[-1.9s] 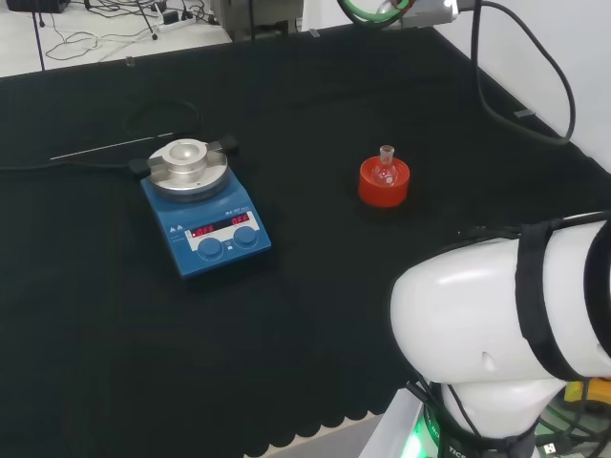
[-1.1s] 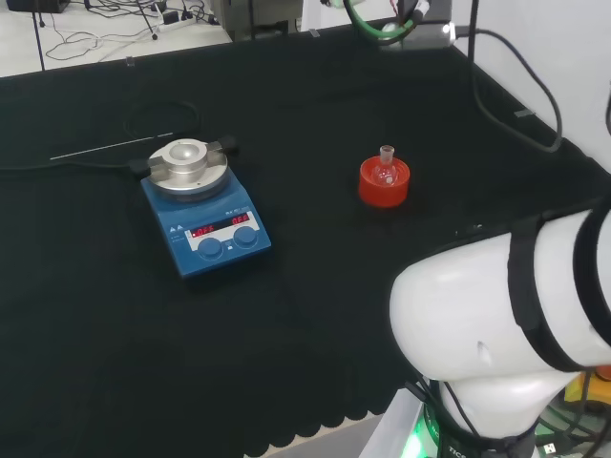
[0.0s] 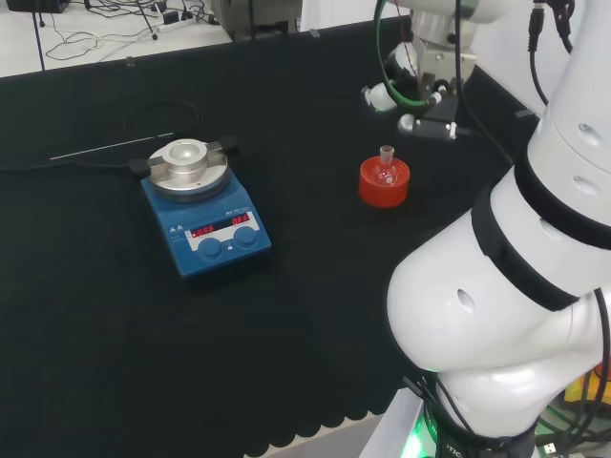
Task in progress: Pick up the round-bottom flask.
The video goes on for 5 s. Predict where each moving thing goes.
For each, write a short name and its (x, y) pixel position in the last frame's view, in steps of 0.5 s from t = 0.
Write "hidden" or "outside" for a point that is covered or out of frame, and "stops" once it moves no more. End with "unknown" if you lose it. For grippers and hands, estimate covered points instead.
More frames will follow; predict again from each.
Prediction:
robot's hand: (379, 81) (389, 111) (384, 113) (403, 136) (406, 138) (401, 138) (392, 143) (391, 141) (391, 142) (390, 151) (388, 151)

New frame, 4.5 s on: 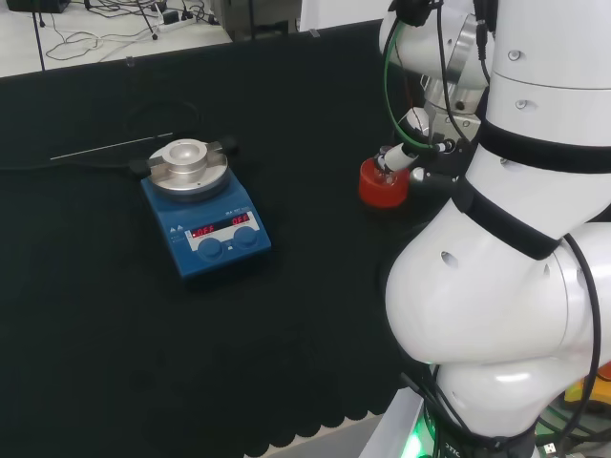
robot's hand: (390, 151) (388, 151) (383, 155) (391, 155) (392, 150) (395, 151) (403, 158) (406, 162) (406, 166) stops

